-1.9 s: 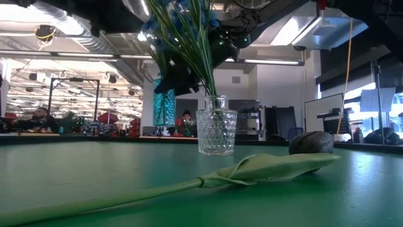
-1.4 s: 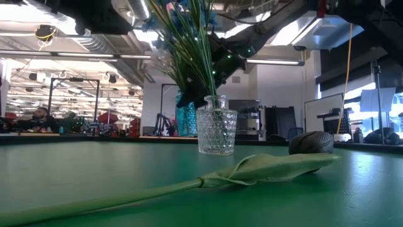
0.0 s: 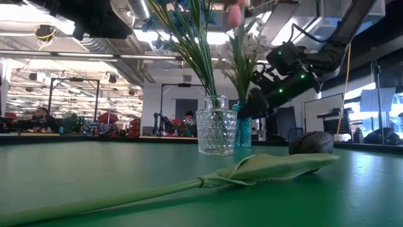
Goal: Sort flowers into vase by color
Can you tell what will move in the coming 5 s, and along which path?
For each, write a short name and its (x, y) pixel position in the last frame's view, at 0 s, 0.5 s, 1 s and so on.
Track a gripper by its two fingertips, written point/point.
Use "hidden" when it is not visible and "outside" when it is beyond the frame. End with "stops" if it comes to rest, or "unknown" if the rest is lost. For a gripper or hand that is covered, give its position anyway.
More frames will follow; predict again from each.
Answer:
robot's left gripper: (128, 36)/(132, 32) (128, 37)/(133, 33) (131, 42)/(135, 39) (132, 43)/(136, 40) (132, 43)/(137, 40) (132, 43)/(137, 40) (133, 43)/(137, 40) (131, 73)/(130, 66) (121, 90)/(116, 77) (62, 5)/outside (121, 99)/(105, 82)
robot's right gripper: (235, 117)/(241, 119) (238, 122)/(245, 124) (243, 118)/(249, 120) (244, 107)/(251, 109) (251, 98)/(258, 99) (258, 90)/(267, 89) (282, 67)/(291, 68) (292, 57)/(296, 67) (294, 26)/(291, 45) (298, 16)/(294, 38) (296, 16)/(294, 38)

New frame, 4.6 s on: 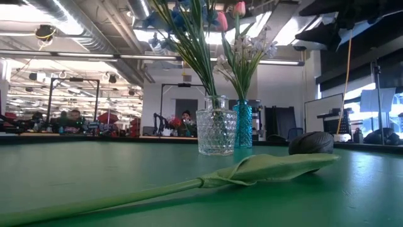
black tulip with green stem: (220, 177) (220, 177) (227, 173) (233, 167) (231, 164) (230, 162) (230, 162) (230, 162) hidden hidden hidden
robot's left gripper: outside (133, 136)/(120, 123) (177, 202)/(178, 207) (170, 190)/(171, 193) (141, 27)/(141, 27) (151, 123)/(149, 124) (185, 142)/(187, 144) (185, 178)/(187, 185) (163, 140)/(163, 140) outside outside
robot's right gripper: (299, 14)/(295, 36) (294, 18)/(293, 40) (288, 30)/(288, 50) (287, 33)/(288, 52) outside/(281, 25) outside/(281, 25) (288, 4)/(283, 31) (287, 6)/(282, 32) outside/(280, 22) outside outside

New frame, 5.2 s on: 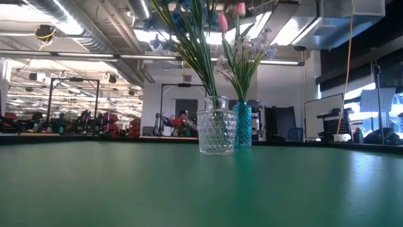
black tulip with green stem: hidden hidden hidden hidden hidden hidden (263, 40) (251, 37) (241, 42) (238, 45) (237, 52)
robot's left gripper: outside outside outside outside outside outside outside (115, 17)/(115, 17) outside (148, 3)/(148, 3) (150, 5)/(150, 5)
robot's right gripper: outside outside outside outside outside outside (258, 20)/(258, 20) (254, 9)/(254, 9) (240, 20)/(240, 21) (232, 31)/(232, 31) (234, 52)/(235, 59)

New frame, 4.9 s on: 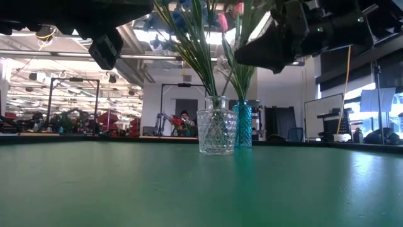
robot's left gripper: (150, 5)/(150, 5) (148, 8)/(148, 8) (143, 13)/(143, 13) (119, 5)/(119, 5) (107, 40)/(107, 40) (113, 56)/(113, 56) (109, 54)/(109, 54) (112, 56)/(112, 56) stops
robot's right gripper: (235, 56)/(235, 61) (244, 58)/(244, 68) (287, 33)/(285, 44) (315, 48)/(310, 56) (313, 47)/(313, 47) (306, 55)/(306, 55) (318, 54)/(318, 54) (314, 63)/(314, 63) stops

